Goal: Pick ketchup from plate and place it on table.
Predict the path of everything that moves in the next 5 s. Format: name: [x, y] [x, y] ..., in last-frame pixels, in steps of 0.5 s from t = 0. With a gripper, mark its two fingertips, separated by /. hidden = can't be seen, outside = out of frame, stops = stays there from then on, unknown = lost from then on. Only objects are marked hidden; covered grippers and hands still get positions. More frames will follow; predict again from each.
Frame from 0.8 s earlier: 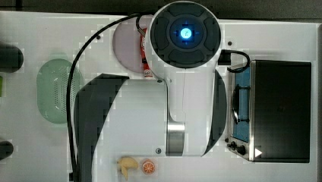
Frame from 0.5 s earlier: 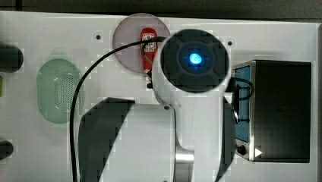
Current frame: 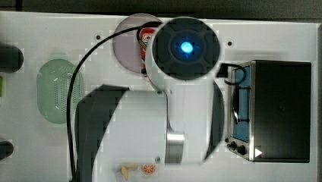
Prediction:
gripper: [180, 93]/[156, 69] [168, 81]/[145, 67] [168, 74]/[145, 68] [164, 60]/[142, 57] [160, 63]/[140, 62] [155, 55]/[141, 54] [157, 55]/[143, 54] [165, 58]/[148, 56] [179, 67]/[160, 58] [180, 99]/[165, 90] [178, 112]/[165, 103]

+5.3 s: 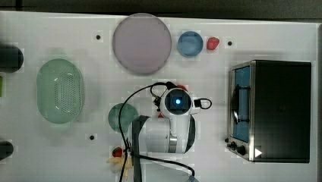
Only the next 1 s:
gripper: [179, 117]/[162, 105] [183, 107]/[164, 94] [195, 80]/[170, 58]

